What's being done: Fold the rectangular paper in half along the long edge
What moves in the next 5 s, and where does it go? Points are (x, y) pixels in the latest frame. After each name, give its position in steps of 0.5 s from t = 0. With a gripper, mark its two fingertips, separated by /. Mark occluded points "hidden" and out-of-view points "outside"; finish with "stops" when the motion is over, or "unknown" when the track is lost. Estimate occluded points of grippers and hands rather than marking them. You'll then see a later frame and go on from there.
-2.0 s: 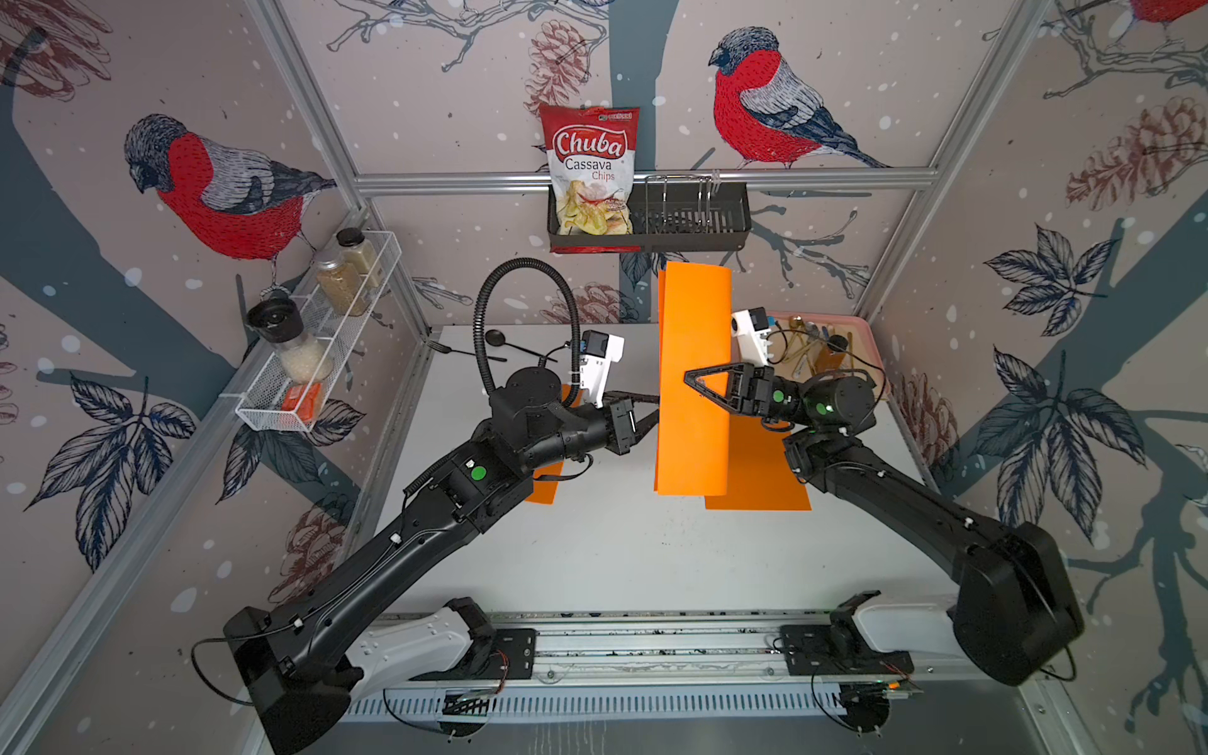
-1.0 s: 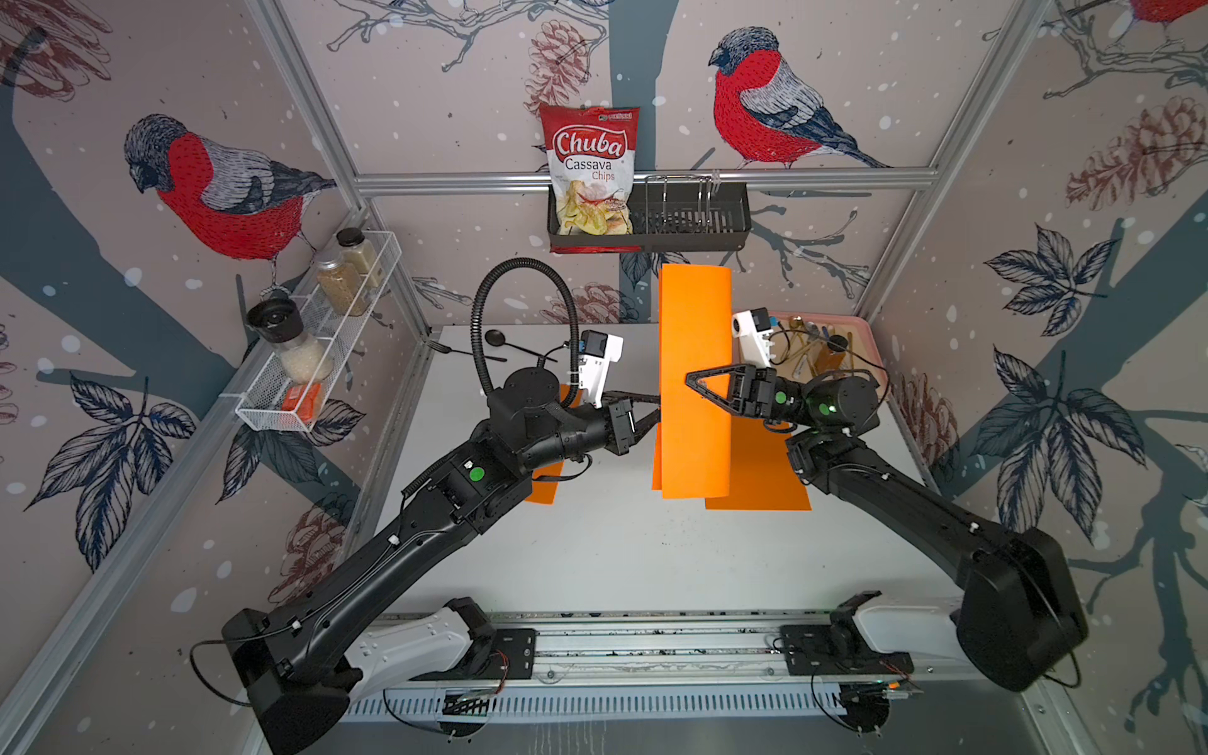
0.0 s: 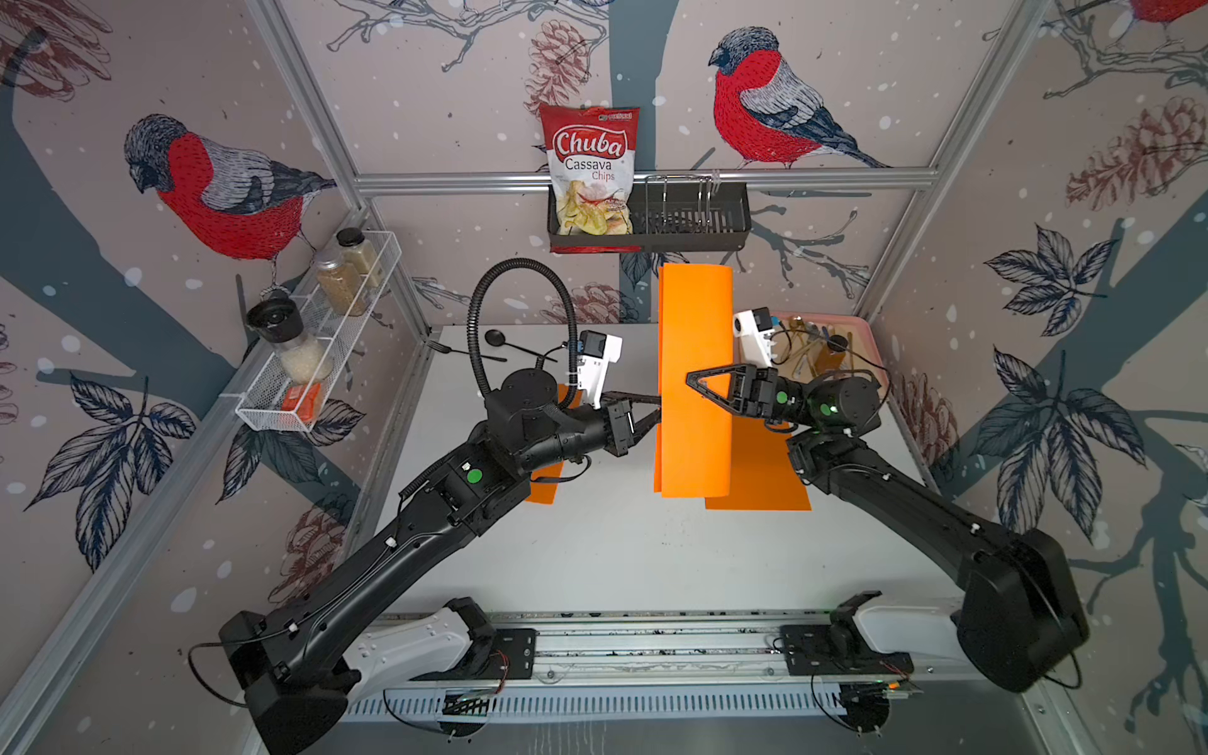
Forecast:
robot's left gripper: (670, 404)/(671, 404) (670, 404)/(672, 405) (639, 385)/(651, 387) (641, 384)/(661, 392) (649, 387)/(672, 397) (655, 393)/(674, 400) (663, 396)/(670, 398) stops

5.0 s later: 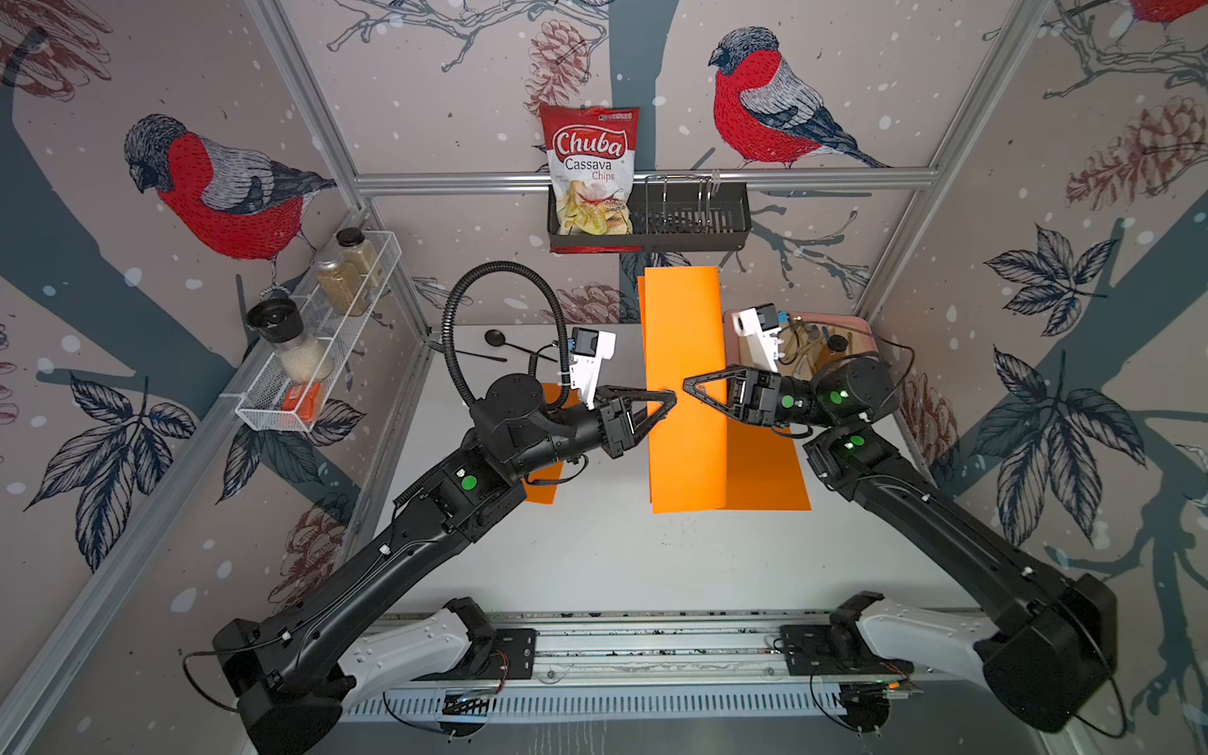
orange paper sheet: (685, 389) (685, 393) (684, 395) (684, 397) (686, 403) (691, 411) (694, 417) (692, 414) (690, 411) (686, 405) (683, 401)
robot's left gripper: (667, 396)/(674, 400) (666, 396)/(675, 400) (666, 396)/(675, 400) (672, 400)/(672, 400) (673, 403)/(673, 403) (684, 414)/(684, 414) (684, 419)/(684, 419) (686, 420)/(686, 420) (686, 420)/(686, 420) (676, 406)/(676, 406) (674, 403)/(675, 403)
robot's right gripper: (685, 383)/(682, 382) (683, 387)/(681, 386) (682, 395)/(680, 394) (681, 395)/(679, 394) (690, 384)/(685, 381) (697, 370)/(691, 367) (705, 358)/(703, 357) (707, 358)/(705, 357) (701, 369)/(696, 366) (684, 393)/(682, 388) (685, 397)/(684, 395)

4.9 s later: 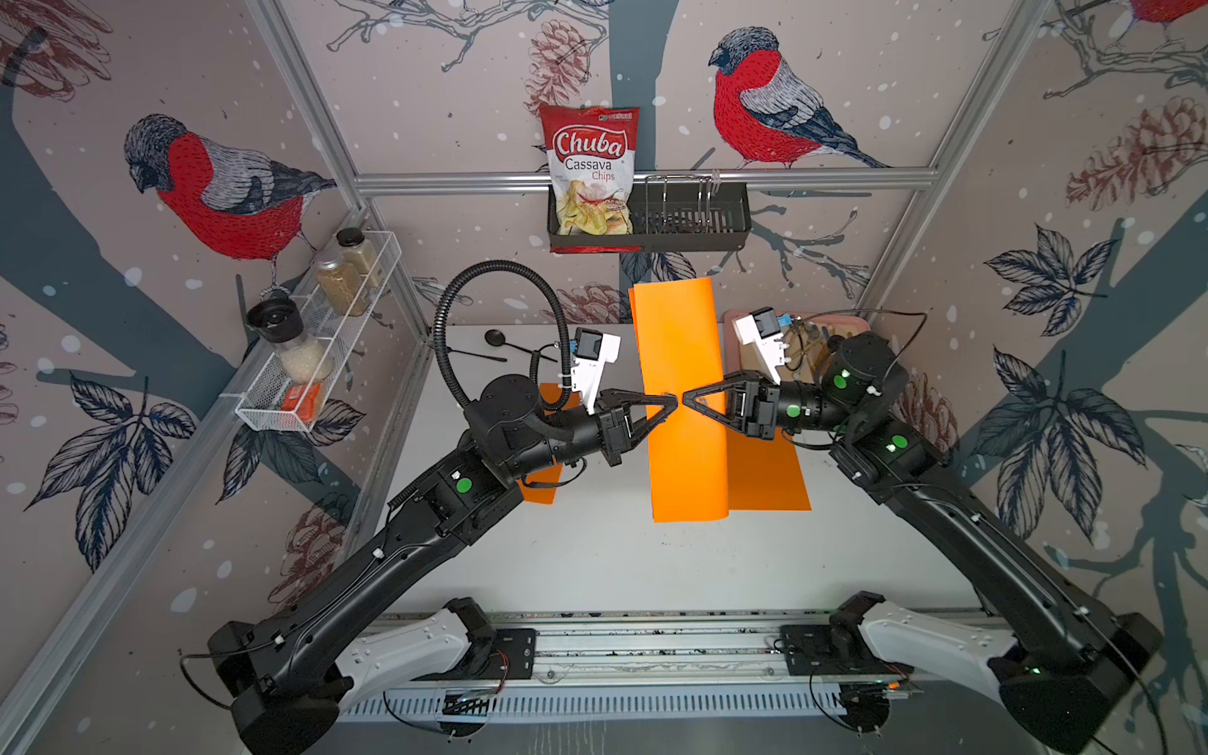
robot's right gripper: (684, 397)/(683, 395) (693, 397)/(693, 397) (703, 397)/(703, 397) (716, 395)/(716, 395) (709, 403)/(703, 396) (685, 404)/(681, 400) (685, 402)/(685, 402) (708, 385)/(708, 385) (716, 388)/(716, 388) (702, 397)/(698, 393) (696, 396)/(696, 396)

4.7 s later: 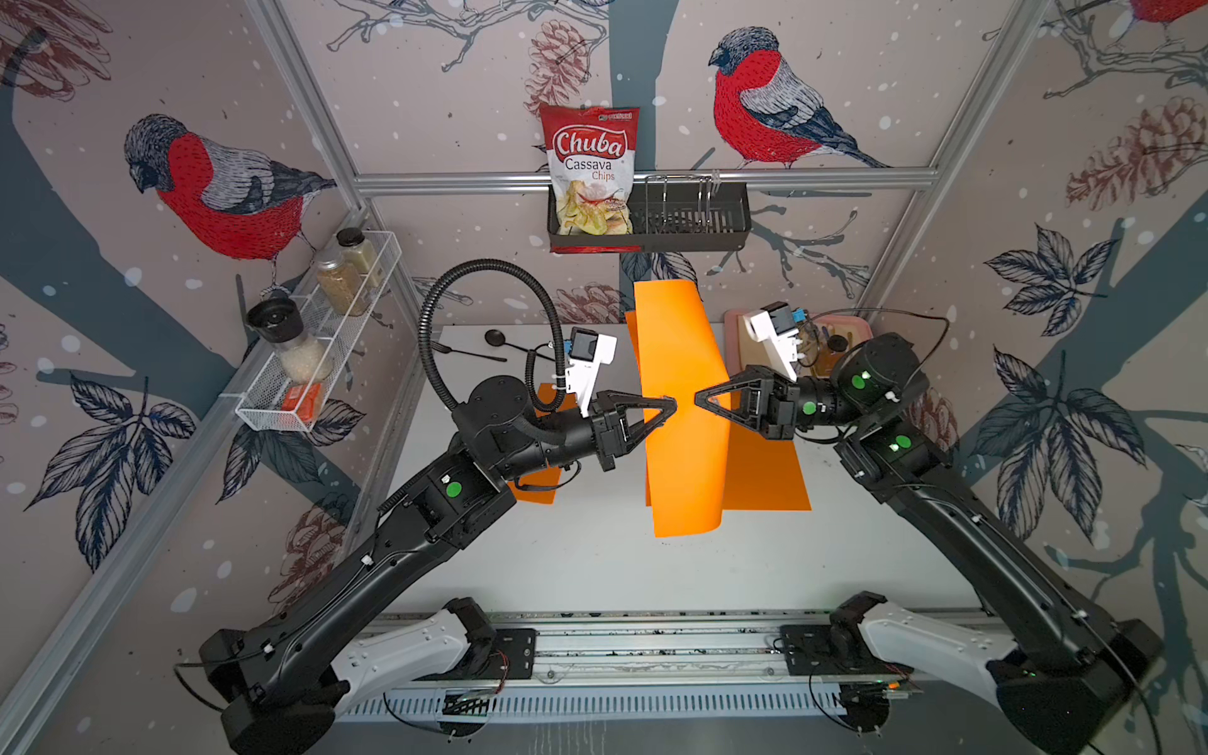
orange paper sheet: (683, 408) (679, 408) (676, 409) (672, 410) (676, 412) (680, 415) (684, 415) (690, 420) (694, 423) (699, 424) (704, 431)
robot's left gripper: (673, 405)/(673, 406) (671, 403)/(678, 408) (675, 405)/(679, 408) (679, 410)/(679, 411) (682, 416)/(682, 416) (687, 417)/(687, 418) (690, 422)/(690, 422) (696, 427)/(696, 427) (699, 428)/(699, 428) (704, 429)/(704, 430) (708, 439)/(708, 439)
robot's right gripper: (696, 397)/(696, 396) (694, 396)/(694, 396) (684, 400)/(684, 400) (696, 397)/(693, 391) (709, 396)/(709, 394) (712, 386)/(712, 386) (719, 375)/(719, 374) (726, 363)/(726, 363) (734, 351)/(733, 350) (741, 342)/(740, 342) (745, 332)/(744, 331)

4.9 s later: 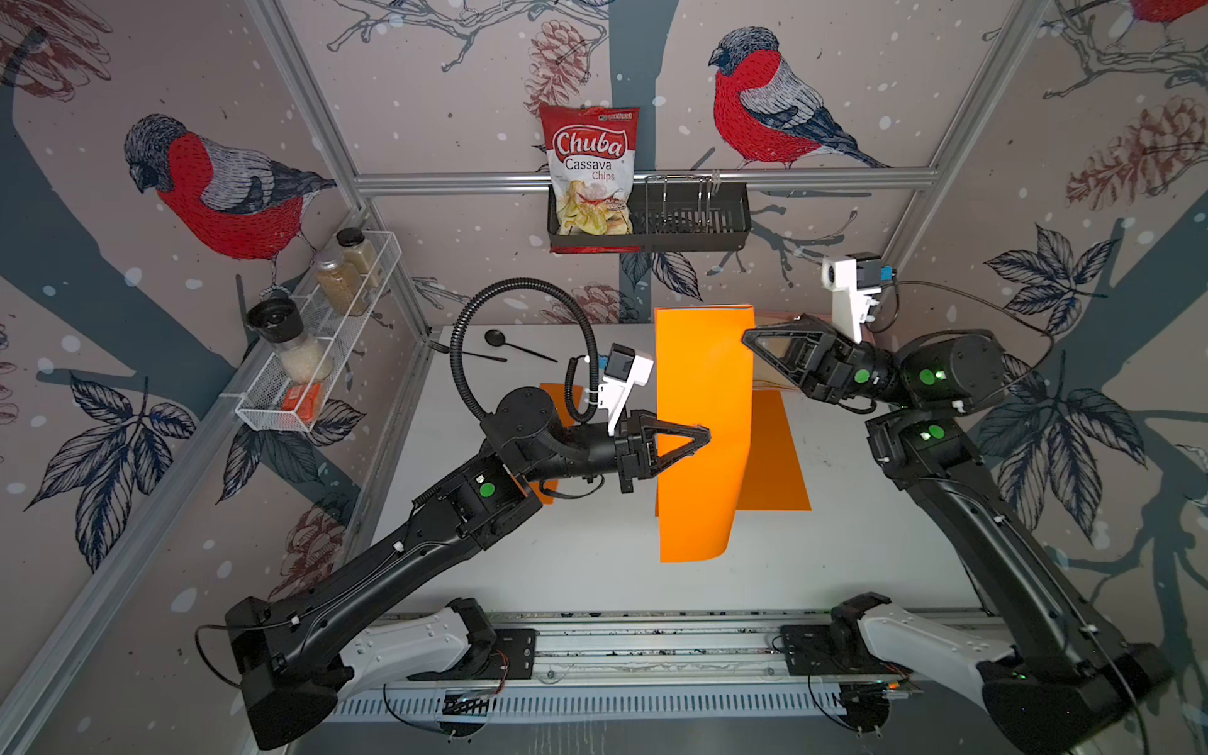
orange paper sheet: (704, 430) (703, 433) (703, 435) (700, 434) (697, 420) (693, 413) (691, 416) (693, 419) (691, 411) stops
robot's left gripper: (707, 437)/(707, 437) (707, 440)/(708, 440) (706, 442)/(706, 443) (704, 439)/(704, 439) (703, 427)/(703, 427) (700, 418)/(700, 418) (698, 416)/(698, 416) (698, 413)/(698, 414) stops
robot's right gripper: (745, 333)/(745, 333) (746, 325)/(745, 325) (750, 312)/(750, 312) (757, 341)/(743, 325) (733, 399)/(724, 385) (732, 407)/(731, 405) (736, 422)/(736, 421) (736, 430)/(736, 429) (737, 444)/(735, 439) (736, 452)/(734, 447) (736, 458)/(736, 457)

